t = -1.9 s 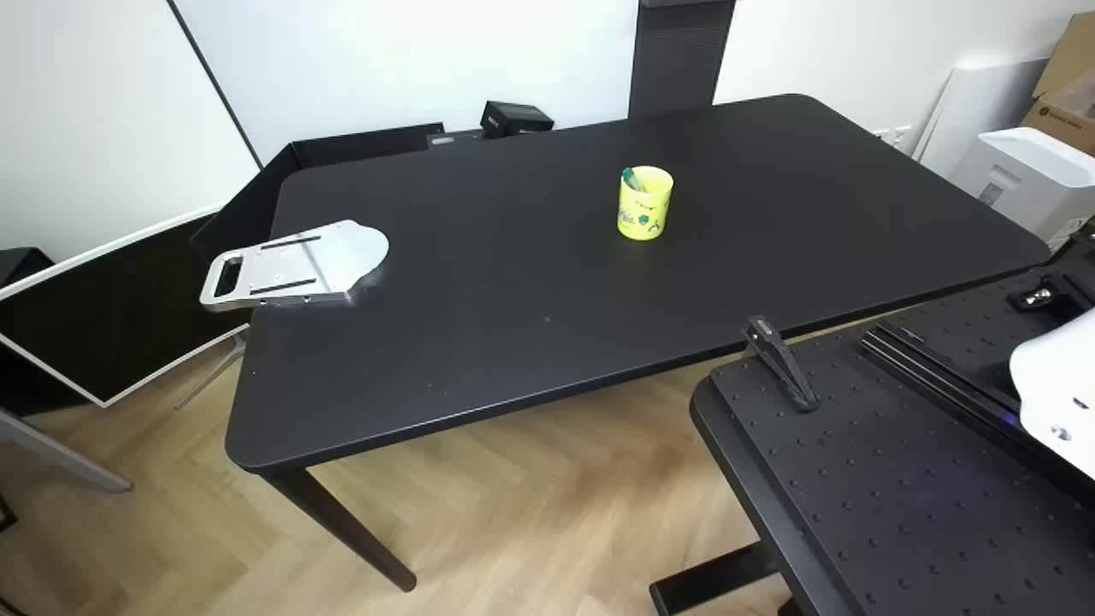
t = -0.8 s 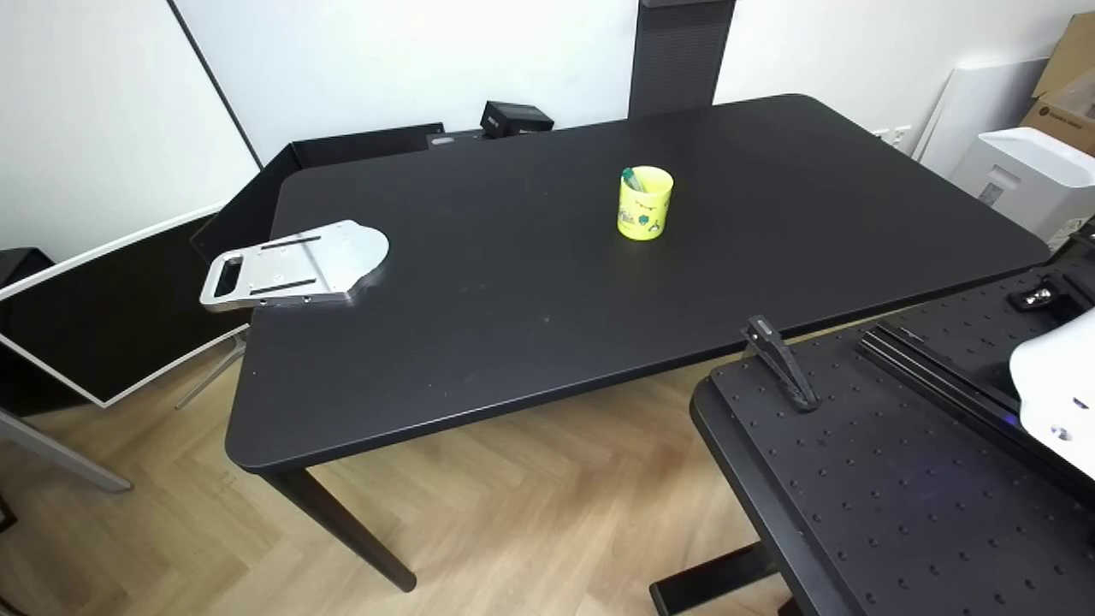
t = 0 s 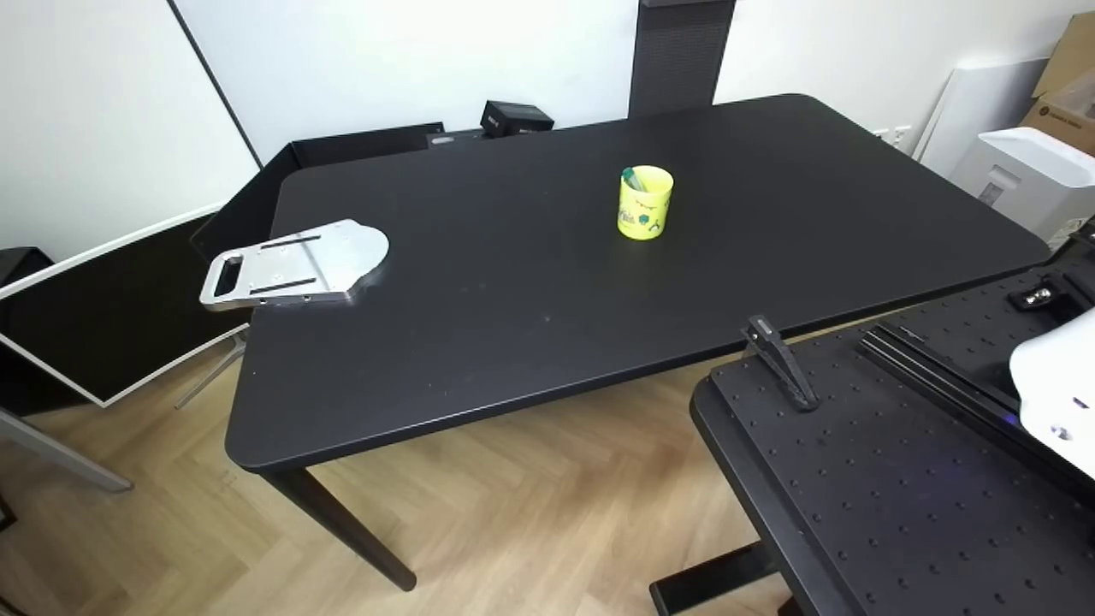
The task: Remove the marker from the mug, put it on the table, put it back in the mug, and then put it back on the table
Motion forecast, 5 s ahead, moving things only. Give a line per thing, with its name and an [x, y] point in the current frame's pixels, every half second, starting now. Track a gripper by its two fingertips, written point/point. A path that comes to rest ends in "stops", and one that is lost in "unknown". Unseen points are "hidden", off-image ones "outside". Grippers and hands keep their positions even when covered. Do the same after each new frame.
gripper: outside outside [753, 0]/[732, 6] [702, 38]/[693, 56] [660, 54]/[655, 75] [667, 49]/[663, 72] [663, 50]/[662, 74] [631, 94]/[628, 118] [615, 118]/[609, 143] [611, 141]/[604, 165] [621, 153]/[614, 176]

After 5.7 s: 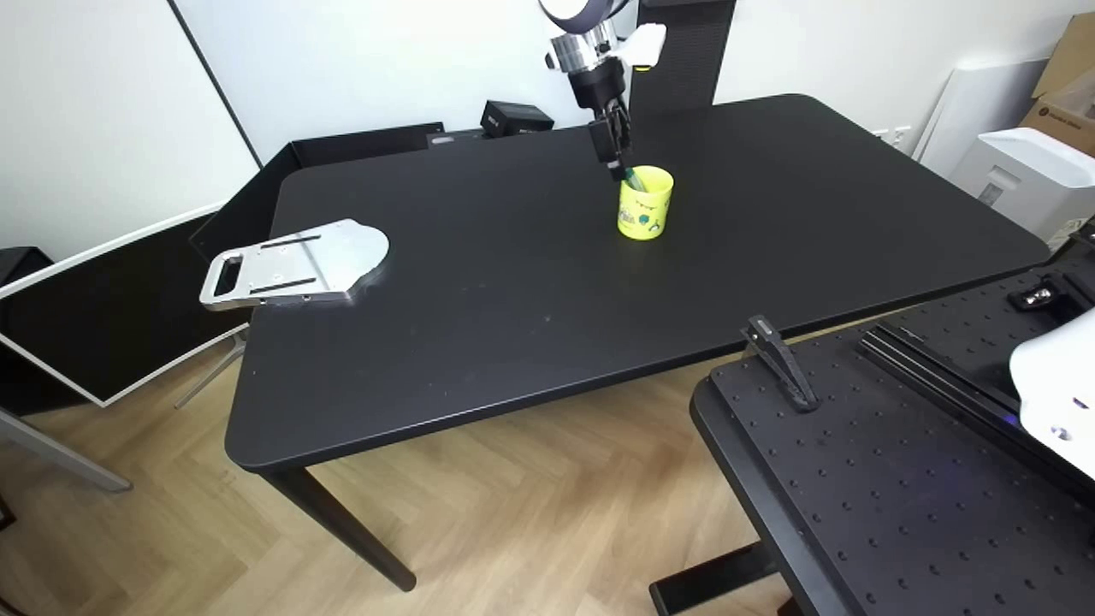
green-capped marker: [640, 198] [640, 198] [640, 198] [640, 198] [640, 198] [640, 198] [642, 198] [643, 194] [645, 180] [643, 161] [645, 151]
gripper: [627, 156]/[620, 178] [627, 157]/[619, 179] [626, 158]/[617, 180] [625, 158]/[617, 180] [626, 160]/[618, 182] [628, 170]/[622, 188] [628, 179]/[626, 185] [630, 176]/[628, 182] [630, 160]/[627, 165] [627, 139]/[624, 144] [628, 123]/[625, 128]

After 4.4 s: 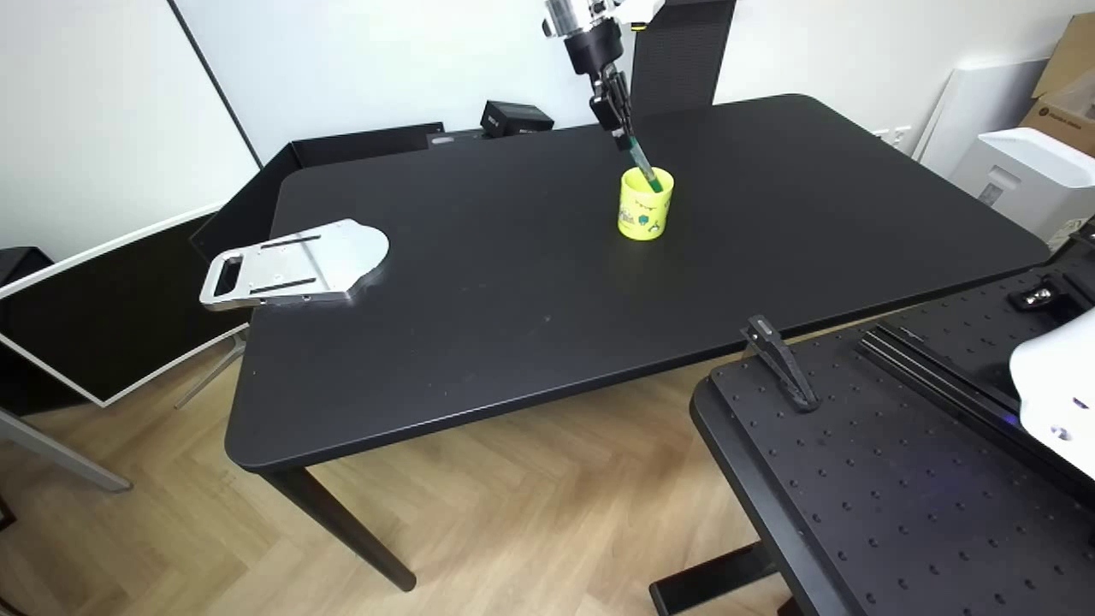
green-capped marker: [643, 164] [644, 148] [648, 161] [660, 175] [672, 188] [676, 155] [698, 133] [719, 159] [739, 191] [754, 212] [743, 215]
yellow patterned mug: [643, 204] [643, 204] [645, 204] [658, 214] [671, 224] stops
gripper: [627, 143]/[625, 148] [628, 124]/[625, 129] [630, 138]/[628, 143] [640, 164]/[639, 170] [649, 169]/[648, 175] [654, 135]/[652, 141] [680, 112]/[677, 117] [706, 137]/[702, 142] [730, 168]/[725, 171] [740, 191]/[733, 194] [725, 195]/[717, 199]

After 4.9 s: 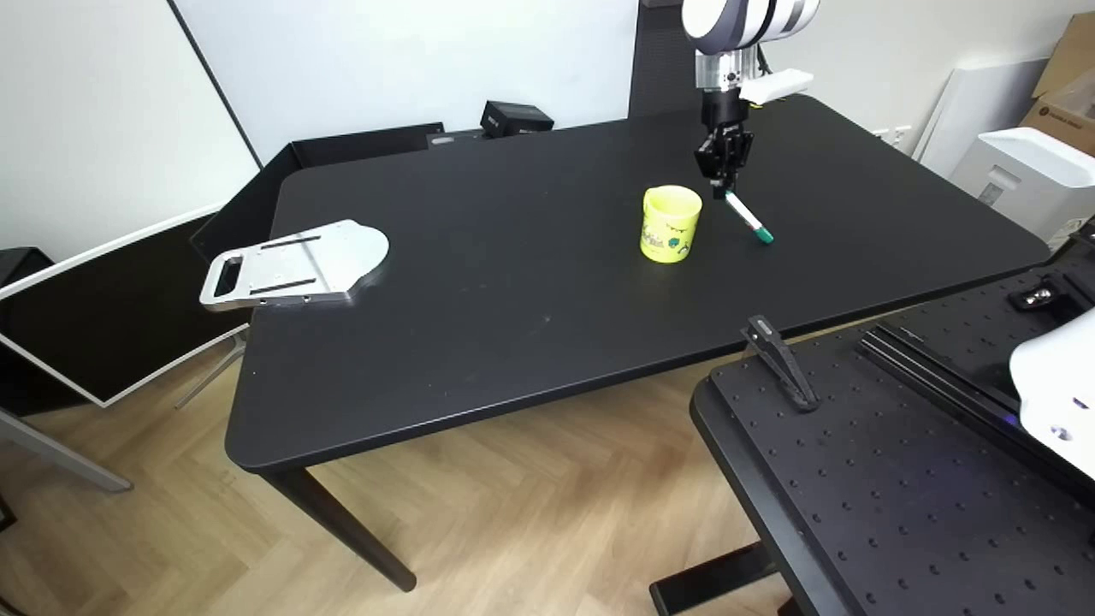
gripper: [727, 195]/[719, 198] [721, 197]/[706, 205] [727, 199]/[705, 219] [744, 207]/[722, 228] [744, 207]/[722, 228] [751, 204]/[729, 226] [763, 208]/[741, 231] [780, 217]/[756, 240] [776, 221]/[752, 243] [770, 234]/[755, 247] [764, 238]/[759, 242]

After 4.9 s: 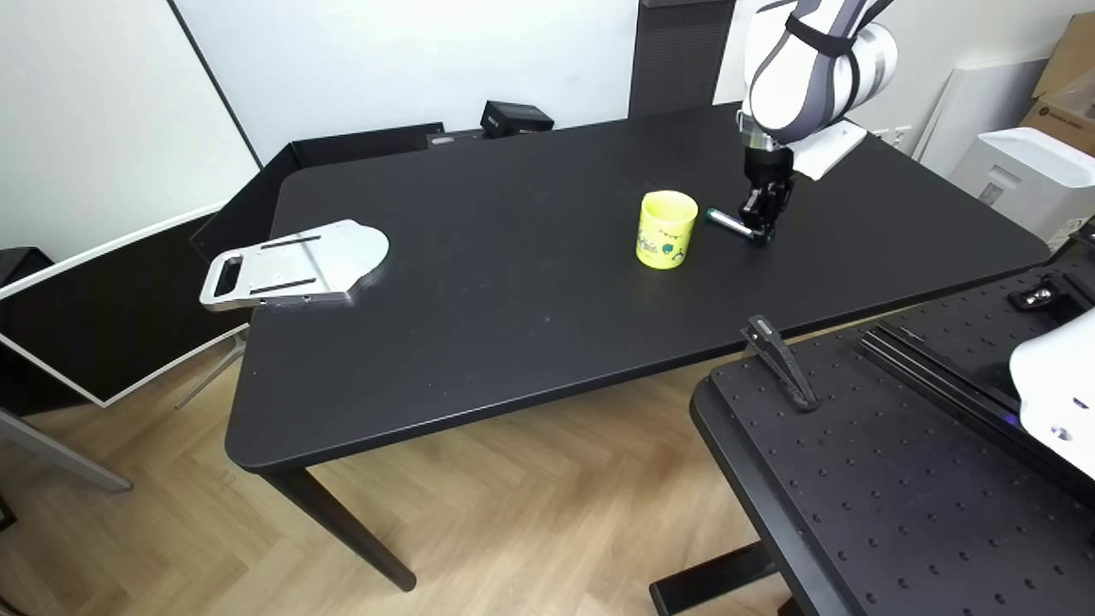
green-capped marker: [737, 226] [732, 203] [724, 181] [703, 164] [684, 147] [675, 144] [669, 152] [671, 164] [678, 175] [679, 186] [678, 198]
gripper: [764, 238]/[758, 243] [765, 230]/[758, 233] [743, 199]/[735, 200] [716, 180]/[707, 177] [697, 159]/[688, 153] [690, 150]/[680, 142] [685, 156]/[676, 147] [689, 165]/[679, 156] [696, 174]/[687, 166] [698, 185]/[689, 177] [697, 196]/[687, 188]

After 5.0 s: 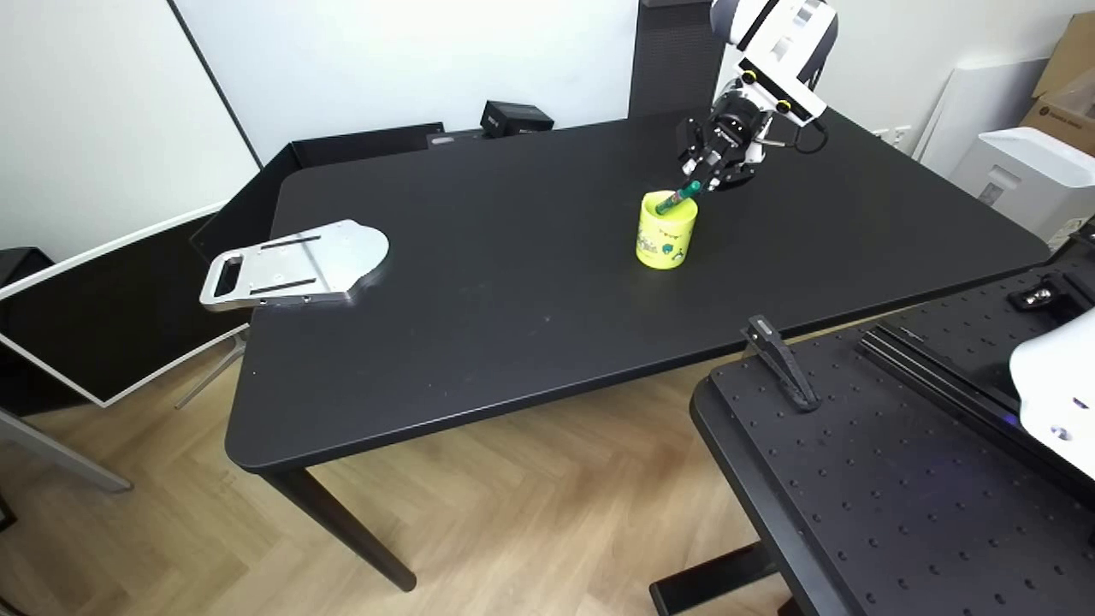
green-capped marker: [678, 198] [662, 230] stops
gripper: [697, 196]/[687, 188] [701, 206]/[671, 182] [711, 210]/[665, 177] [715, 213]/[673, 191] [724, 207]/[690, 196] [731, 192]/[704, 195] [740, 167]/[727, 183] [728, 145]/[734, 171] [693, 140]/[711, 169] [667, 150]/[694, 178] [645, 165]/[681, 189]

